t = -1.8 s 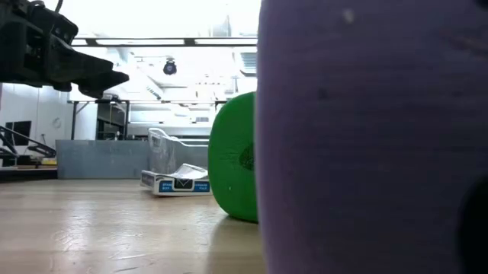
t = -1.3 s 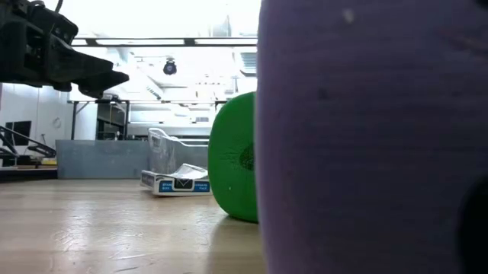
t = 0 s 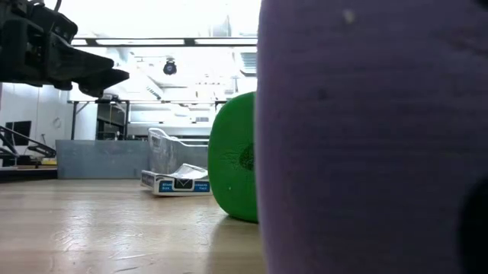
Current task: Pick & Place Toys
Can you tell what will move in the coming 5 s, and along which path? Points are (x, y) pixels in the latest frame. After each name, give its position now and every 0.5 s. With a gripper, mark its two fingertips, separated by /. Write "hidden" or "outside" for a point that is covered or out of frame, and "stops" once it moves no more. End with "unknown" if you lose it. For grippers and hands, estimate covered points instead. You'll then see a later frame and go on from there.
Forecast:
robot's left gripper: (129, 74)/(114, 64) (129, 73)/(115, 62) (130, 76)/(117, 62) (133, 90)/(121, 77) (134, 94)/(126, 80) (134, 98)/(124, 82) (134, 98)/(125, 84) (134, 98)/(126, 84) (134, 98)/(126, 84) (134, 101)/(126, 87) (134, 103)/(127, 90)
robot's right gripper: (410, 57)/(384, 72) (405, 46)/(382, 63) (397, 26)/(381, 48) (386, 44)/(376, 63) (375, 92)/(368, 100) (397, 150)/(373, 143) (393, 190)/(367, 179) (384, 193)/(378, 190) (336, 122)/(332, 122) (307, 116)/(307, 117) (309, 151)/(312, 152)

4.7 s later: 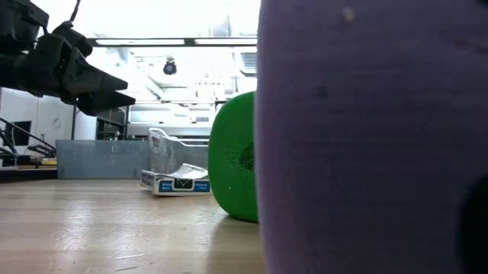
robot's right gripper: (311, 131)/(312, 131) (300, 150)/(305, 153) (318, 58)/(300, 77) (452, 81)/(408, 110) outside outside outside (433, 50)/(406, 60) (317, 113)/(316, 114) (314, 130)/(316, 132) (312, 126)/(313, 133)

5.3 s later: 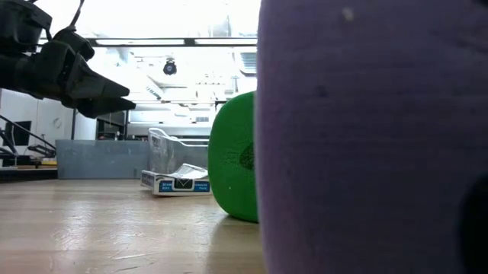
robot's left gripper: (134, 107)/(128, 95) (134, 107)/(128, 95) (134, 107)/(128, 95) (134, 108)/(128, 97) (134, 110)/(129, 99) (134, 110)/(129, 99) (134, 111)/(130, 101) (134, 119)/(131, 111) stops
robot's right gripper: (343, 124)/(339, 136) (393, 138)/(390, 154) (391, 185)/(391, 191) (405, 207)/(400, 206) (403, 191)/(398, 190) (317, 63)/(311, 68) (300, 98)/(301, 100) (302, 130)/(304, 131) (299, 130)/(304, 134) (352, 141)/(345, 150) (416, 116)/(408, 139)

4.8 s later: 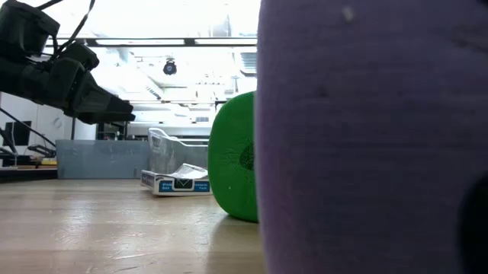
robot's right gripper: (395, 122)/(385, 142) (464, 152)/(453, 176) (474, 175)/(451, 188) outside/(468, 180) outside/(483, 215) outside/(463, 230) outside outside/(481, 172) (454, 145)/(423, 144) (406, 4)/(384, 20) (336, 120)/(337, 121)

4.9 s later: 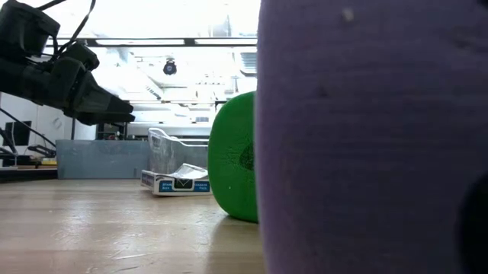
robot's right gripper: (336, 106)/(337, 108) (335, 133)/(338, 136) (316, 135)/(322, 143) (331, 163)/(330, 168) (339, 193)/(339, 194) (342, 190)/(342, 191) (301, 114)/(299, 118) (283, 117)/(286, 118) (306, 143)/(310, 144) (303, 140)/(310, 144) (400, 161)/(389, 163)

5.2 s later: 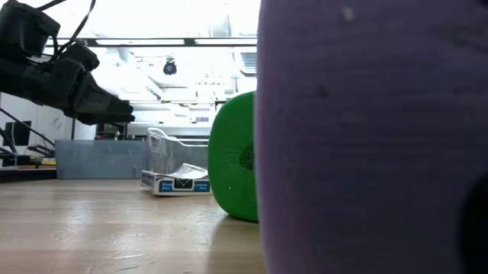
robot's right gripper: (410, 160)/(398, 162) (414, 188)/(403, 183) (417, 205)/(406, 198) (410, 189)/(404, 188) (326, 94)/(318, 101) (289, 115)/(289, 117) (297, 139)/(300, 140) (292, 135)/(300, 141) (293, 141)/(296, 146) (288, 171)/(295, 172) (284, 189)/(294, 184)

